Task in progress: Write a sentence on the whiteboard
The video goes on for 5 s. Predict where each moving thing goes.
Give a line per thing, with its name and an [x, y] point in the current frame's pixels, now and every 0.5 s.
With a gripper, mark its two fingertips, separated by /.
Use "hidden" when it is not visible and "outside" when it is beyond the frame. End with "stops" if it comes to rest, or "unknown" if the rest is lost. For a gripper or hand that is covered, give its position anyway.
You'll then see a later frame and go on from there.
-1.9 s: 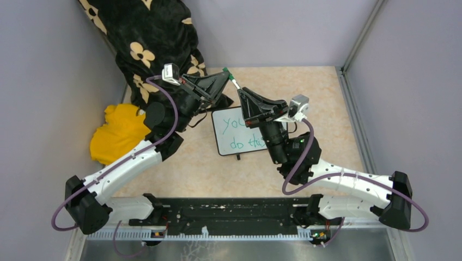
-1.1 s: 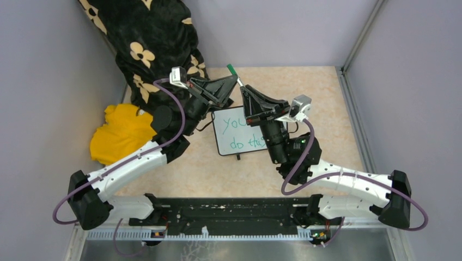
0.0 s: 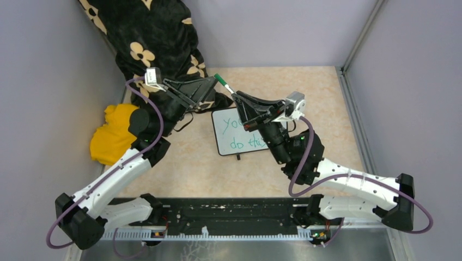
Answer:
green-capped white marker: [233, 93] [233, 94] [231, 94] [229, 94] [228, 95] [226, 95] [225, 96] [223, 97] [196, 103] [192, 133] [193, 146]
robot's left gripper: [216, 79]/[213, 77] [219, 79]/[217, 78] [219, 79]/[218, 79] [220, 79]/[220, 79] [229, 91]/[226, 91] [227, 91]/[225, 92] [226, 92]/[226, 92] [224, 92]/[224, 92] [198, 98]/[198, 98] [193, 131]/[193, 131] [193, 145]/[193, 145]
robot's right gripper: [235, 92]/[237, 91] [234, 93]/[236, 92] [233, 94]/[235, 93] [230, 95]/[232, 94] [228, 95]/[230, 94] [227, 96]/[229, 95] [225, 98]/[227, 97] [219, 113]/[233, 102] [253, 121]/[269, 114] [250, 144]/[272, 136] [250, 143]/[273, 139]

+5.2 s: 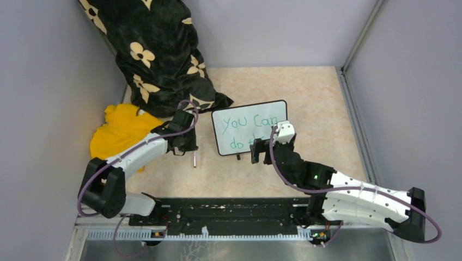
green-capped white marker: [194, 151] [196, 153] [198, 156] [199, 157] stops
robot's left gripper: [196, 148]/[196, 148] [197, 150]/[197, 150] [199, 152]/[199, 152] [200, 155]/[200, 155] [201, 155]/[201, 155] [201, 155]/[202, 154] [201, 154]/[202, 154] [201, 154]/[203, 154] stops

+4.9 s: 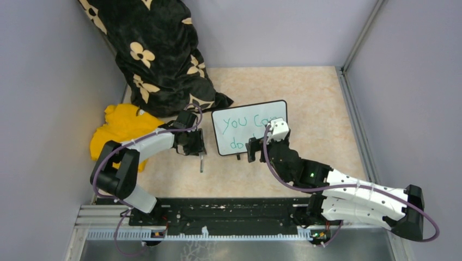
robot's left gripper: [199, 154]/[206, 153] [197, 152]/[206, 150] [195, 150]/[206, 148] [195, 148]/[204, 146] [191, 143]/[201, 141] [185, 111]/[202, 111] [191, 89]/[212, 90] [198, 104]/[219, 97] [203, 104]/[225, 107] [195, 86]/[218, 91] [184, 75]/[208, 81]
robot's right gripper: [247, 143]/[269, 137] [247, 143]/[270, 140] [250, 136]/[274, 136] [252, 135]/[276, 132] [254, 134]/[279, 130] [254, 113]/[281, 111] [261, 80]/[288, 84] [275, 70]/[299, 82] [280, 81]/[304, 88] [281, 79]/[308, 85] [287, 67]/[317, 71]

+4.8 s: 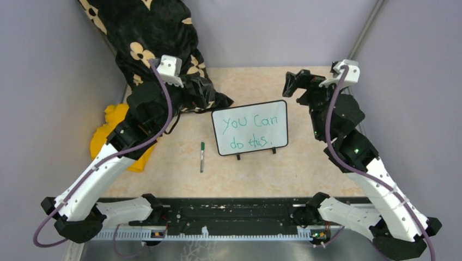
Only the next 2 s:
robot's left gripper: [187, 79]/[211, 84] [179, 71]/[204, 76] [183, 78]/[208, 84] [190, 80]/[213, 87] [186, 81]/[209, 88]
robot's right gripper: [289, 72]/[317, 76] [257, 77]/[291, 74] [261, 93]/[292, 91] [272, 94]/[303, 94] [270, 97]/[301, 97]

